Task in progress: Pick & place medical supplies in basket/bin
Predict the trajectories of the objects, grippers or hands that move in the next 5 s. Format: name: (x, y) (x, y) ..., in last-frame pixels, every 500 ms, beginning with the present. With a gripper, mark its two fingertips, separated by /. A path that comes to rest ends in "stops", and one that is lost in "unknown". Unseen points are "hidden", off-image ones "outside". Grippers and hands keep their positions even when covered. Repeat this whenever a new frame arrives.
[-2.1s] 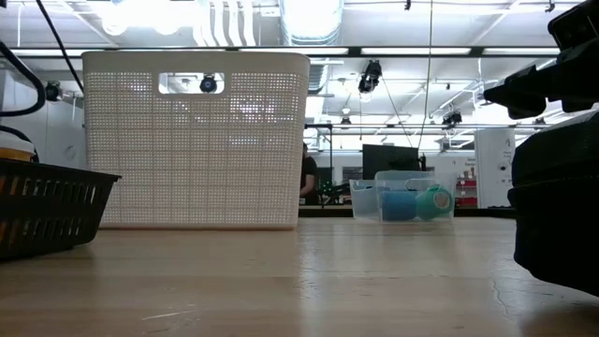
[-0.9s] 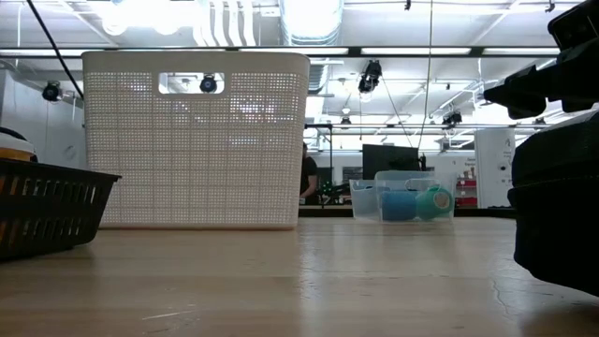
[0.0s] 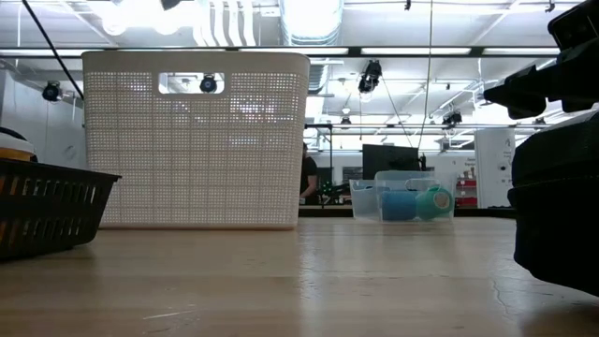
grey cloth: (169, 1) (168, 8) (187, 52) (190, 92) (191, 124) (185, 148) (188, 171) (192, 181) stops
robot's left gripper: outside outside (191, 21)/(202, 17) (217, 73)/(228, 70) (214, 106)/(227, 103) (200, 131)/(214, 130) (193, 167)/(208, 165) (192, 186)/(209, 182) (187, 186)/(225, 176) (188, 178)/(228, 165) (195, 124)/(230, 111)

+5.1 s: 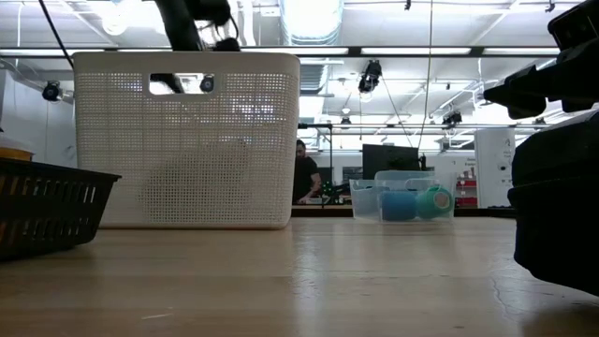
white perforated plastic basket: (186, 139) (186, 139) (188, 139) (190, 139) (191, 139) (231, 139) (247, 139) stops
grey cloth: (195, 183) (195, 183) (196, 183) (198, 183) (200, 183) (239, 184) (255, 184) stops
robot's left gripper: (191, 112)/(226, 101) (151, 71)/(188, 66) (121, 69)/(159, 66) (86, 80)/(128, 81) (73, 111)/(118, 114) (123, 135)/(163, 126) (84, 129)/(130, 128) (54, 154)/(103, 158) (54, 180)/(103, 182) (50, 190)/(101, 192) (65, 192)/(106, 194)

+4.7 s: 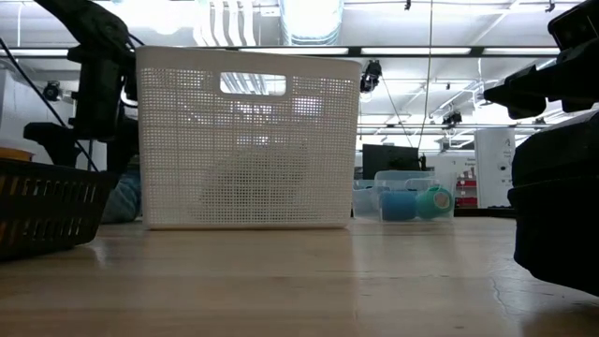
white perforated plastic basket: (247, 139) (250, 139) (254, 139) (256, 139) (256, 139) (256, 139) (256, 139) (260, 139) stops
grey cloth: (255, 184) (257, 184) (260, 184) (262, 184) (262, 184) (262, 184) (262, 184) (266, 184) stops
blue cloth: (99, 198) (104, 198) (108, 198) (110, 198) (110, 198) (110, 198) (110, 198) (101, 184) (92, 158) (99, 121) (131, 81)
robot's left gripper: (67, 188)/(110, 188) (64, 200)/(104, 205) (73, 203)/(109, 206) (95, 195)/(118, 192) (79, 212)/(106, 212) (75, 218)/(98, 220) (82, 218)/(93, 219) (99, 206)/(110, 206) (101, 164)/(114, 164) (107, 122)/(120, 122) (132, 74)/(145, 72)

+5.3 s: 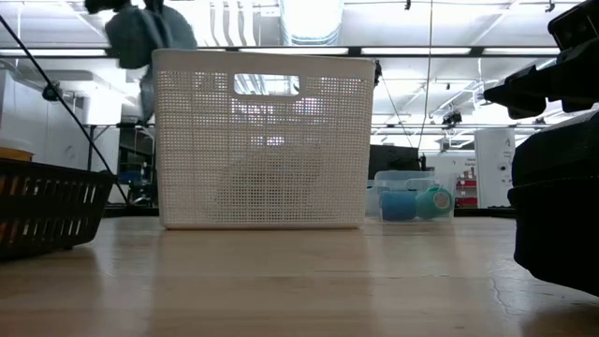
grey cloth: (269, 184) (269, 184) (269, 184) (269, 184) (269, 183) (271, 179) (280, 185) stops
blue cloth: (157, 56) (212, 51) (244, 78) (250, 102) (254, 120) (258, 134) (264, 141) (264, 138) (263, 139) (263, 144) (262, 148)
robot's left gripper: (153, 45)/(164, 41) (205, 24)/(214, 19) (245, 55)/(253, 49) (241, 74)/(251, 67) (234, 109)/(246, 103) (209, 146)/(224, 145) (219, 131)/(233, 129) (262, 106)/(274, 101) (259, 156)/(271, 152) (255, 167)/(275, 161) (249, 169)/(283, 159)

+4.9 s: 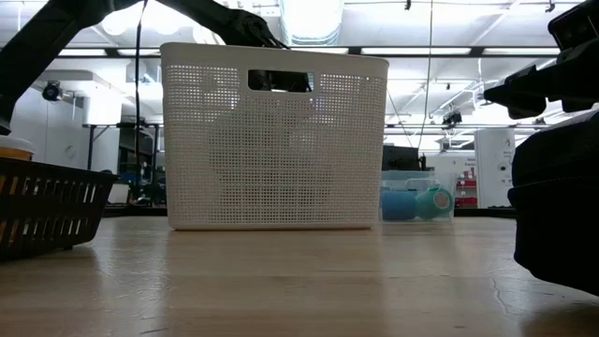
robot's left gripper: (250, 169)/(282, 160) (253, 165)/(288, 151) (258, 137)/(290, 118) (249, 93)/(277, 78) (233, 58)/(251, 51) (236, 45)/(237, 45) (214, 28)/(214, 28) (178, 28)/(178, 28) (143, 34)/(143, 34) (141, 53)/(141, 53) (144, 98)/(144, 98)

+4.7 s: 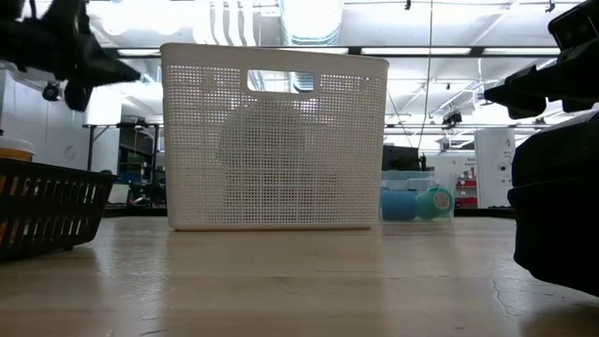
robot's left gripper: (142, 76)/(142, 76) (145, 119)/(145, 119) (146, 136)/(146, 136) stops

